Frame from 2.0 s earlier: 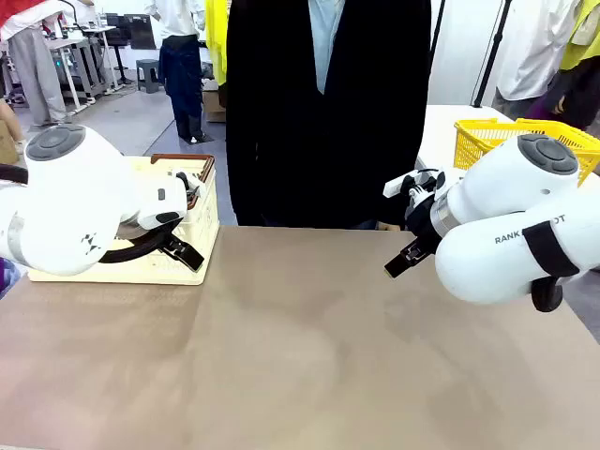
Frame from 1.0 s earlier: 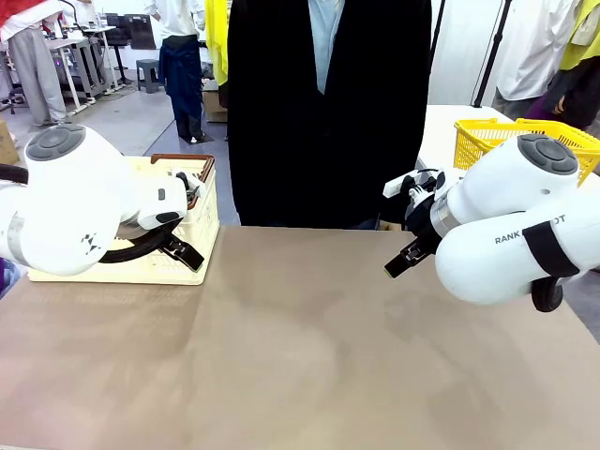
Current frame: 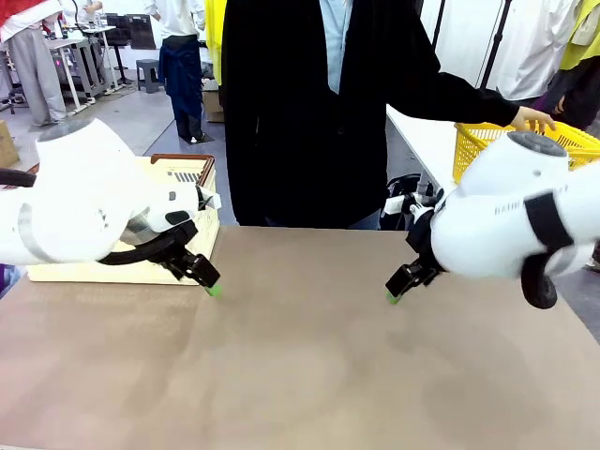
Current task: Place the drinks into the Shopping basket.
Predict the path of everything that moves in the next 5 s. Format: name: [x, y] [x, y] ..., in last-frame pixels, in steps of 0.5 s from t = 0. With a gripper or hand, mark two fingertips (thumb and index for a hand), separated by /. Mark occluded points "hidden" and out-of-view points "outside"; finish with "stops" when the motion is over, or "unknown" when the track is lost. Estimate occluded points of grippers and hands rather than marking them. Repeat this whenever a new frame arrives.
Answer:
blue Pocari Sweat can: hidden hidden [495, 130] [436, 182] [398, 241] [396, 259] [394, 278] [393, 285] stops
hand on the right: [527, 137]/[544, 133] [520, 124]/[538, 116] [491, 123]/[510, 118] [428, 170]/[450, 175] [388, 234]/[413, 245] [382, 256]/[410, 268] [375, 279]/[408, 292] [370, 275]/[398, 288] [366, 255]/[384, 267] [362, 234]/[369, 246] [352, 230]/[361, 240]
robot's left gripper: [211, 288]/[182, 271] [162, 207]/[155, 229] outside outside outside stops
robot's right gripper: [423, 279]/[392, 295] [456, 261]/[440, 240] [595, 245]/outside outside outside outside outside [565, 224]/[566, 182] [555, 215]/[544, 178] outside outside

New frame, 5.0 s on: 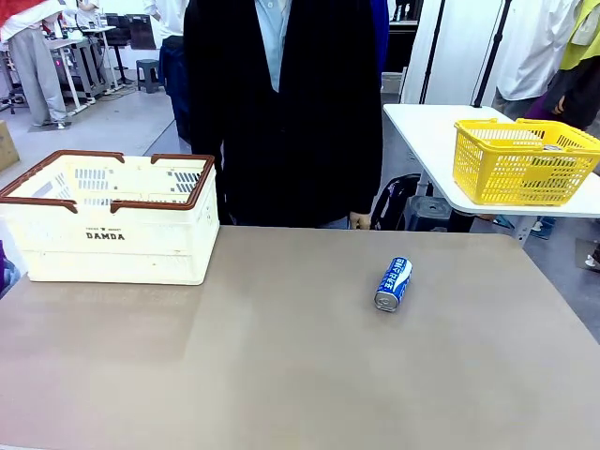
green soda can: hidden hidden hidden hidden hidden hidden [478, 86] [415, 108] [345, 139] [312, 138] [309, 156]
hand on the left: outside outside outside outside outside outside outside outside [314, 174]/[322, 189] [310, 124]/[325, 151] [302, 142]/[319, 167]
hand on the right: [352, 230]/[361, 240] [354, 229]/[364, 237] [442, 155]/[454, 154] outside outside outside [466, 80]/[489, 82] [406, 95]/[418, 101] [338, 127]/[336, 132] [320, 132]/[314, 139] [366, 213]/[370, 222]
robot's right gripper: outside [490, 241]/[449, 229] [463, 228]/[422, 229] [452, 274]/[407, 283] [437, 282]/[393, 285] [431, 289]/[389, 273] [416, 277]/[381, 252] [420, 286]/[383, 264] [421, 285]/[384, 265] [543, 272]/[519, 228] [506, 287]/[480, 246]

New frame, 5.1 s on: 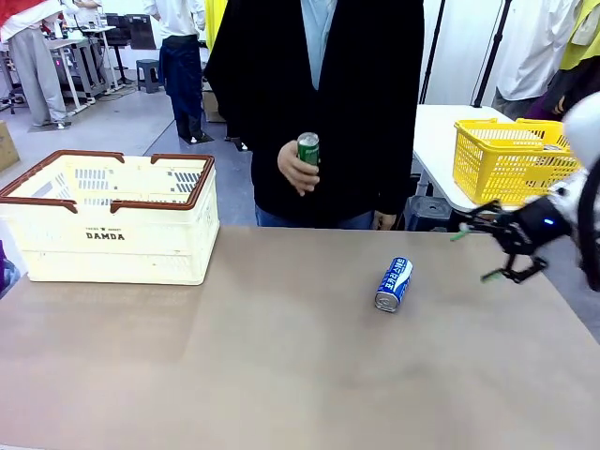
blue Pocari Sweat can: [393, 285] [393, 285] [393, 285] [393, 285] [393, 285] [393, 285] [394, 285] [394, 278] [394, 266] [340, 298] [285, 341]
green soda can: [308, 159] [264, 250] [213, 323] [221, 299] [225, 278] stops
hand on the left: [300, 145]/[318, 171] [282, 256]/[261, 266] [233, 334]/[204, 341] [240, 310]/[216, 316] [258, 280]/[209, 289] [250, 234]/[242, 242] outside outside outside outside outside
hand on the right: [375, 230]/[382, 239] [369, 230]/[377, 238] [370, 224]/[375, 231] [367, 226]/[374, 233] [368, 229]/[377, 235] [356, 232]/[364, 241] [345, 232]/[353, 241] [343, 231]/[351, 240] [345, 232]/[353, 241] [349, 233]/[356, 242] outside
robot's right gripper: [486, 279]/[459, 240] [423, 274]/[385, 250] [490, 265]/[453, 235] [444, 274]/[407, 247] [414, 284]/[376, 268] [413, 291]/[374, 278] [406, 292]/[382, 284] [407, 292]/[383, 284] [405, 279]/[379, 271] [346, 308]/[318, 304] [296, 346]/[267, 346]

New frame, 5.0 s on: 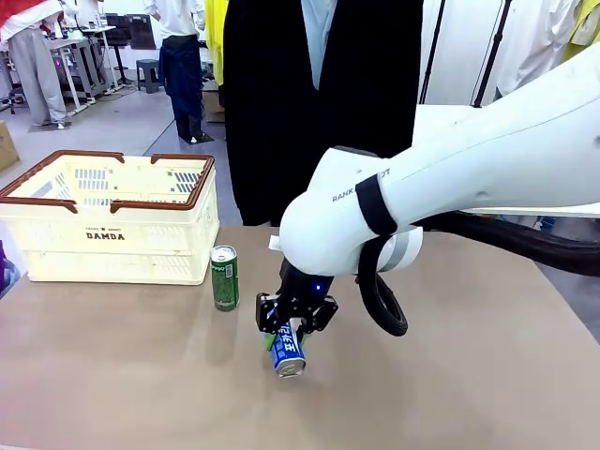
robot's left gripper: outside outside outside outside outside outside outside outside [64, 168]/[30, 201] [255, 254]/[196, 262] [221, 219]/[164, 234]
robot's right gripper: [296, 346]/[267, 346] [297, 349]/[269, 348] [303, 344]/[265, 342] [308, 342]/[262, 340] [359, 302]/[313, 287] [546, 268]/[523, 219] [580, 269]/[575, 218] [586, 270]/[576, 217] stops

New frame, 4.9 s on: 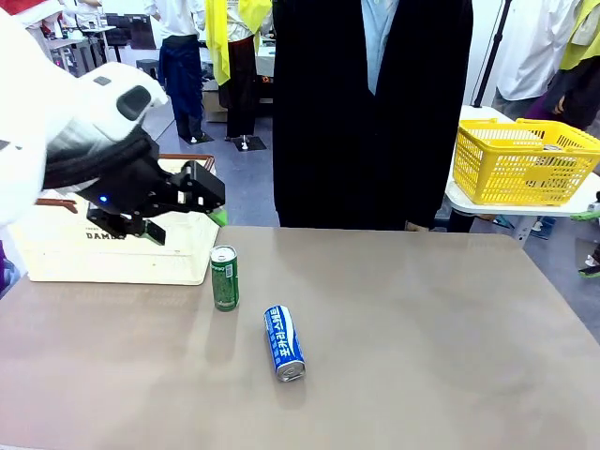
blue Pocari Sweat can: [284, 343] [284, 343] [284, 343] [284, 343] [284, 343] [285, 343] [287, 343] [288, 343] [288, 329] [273, 295] [241, 284]
robot's left gripper: [224, 221]/[167, 236] [266, 269]/[209, 277] [300, 306]/[247, 319] [305, 312]/[255, 328] [312, 322]/[263, 334] [304, 333]/[258, 339] [312, 342]/[270, 346] [301, 343]/[278, 345] [306, 334]/[283, 336] [299, 296]/[270, 297] [273, 285]/[243, 288]

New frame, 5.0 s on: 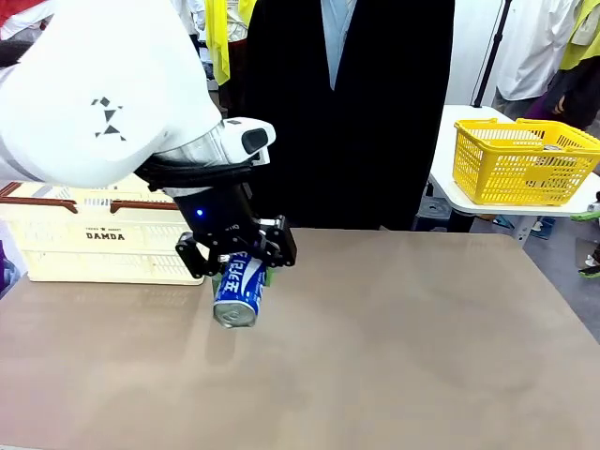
blue Pocari Sweat can: [241, 284] [184, 143] [172, 136] [158, 154] [156, 173] [160, 193] [166, 215] [174, 242] [175, 247] stops
blue Pocari Sweat can: [547, 167] [547, 167] [547, 167] [547, 167] [547, 167] [547, 167] [547, 167] [547, 167] [547, 167] [536, 163] [565, 92]
hand on the right: outside outside outside outside outside outside [410, 214]/[417, 221] [517, 142]/[531, 142] [544, 147]/[561, 145] [527, 151]/[545, 148] [562, 86]/[577, 69]
robot's left gripper: [273, 285]/[243, 288] [209, 150]/[186, 158] [190, 147]/[169, 153] [191, 158]/[171, 162] [174, 187]/[157, 190] [184, 208]/[167, 211] [182, 219]/[165, 222] [186, 213]/[159, 217] [176, 181]/[141, 186] [114, 121]/[95, 146] outside

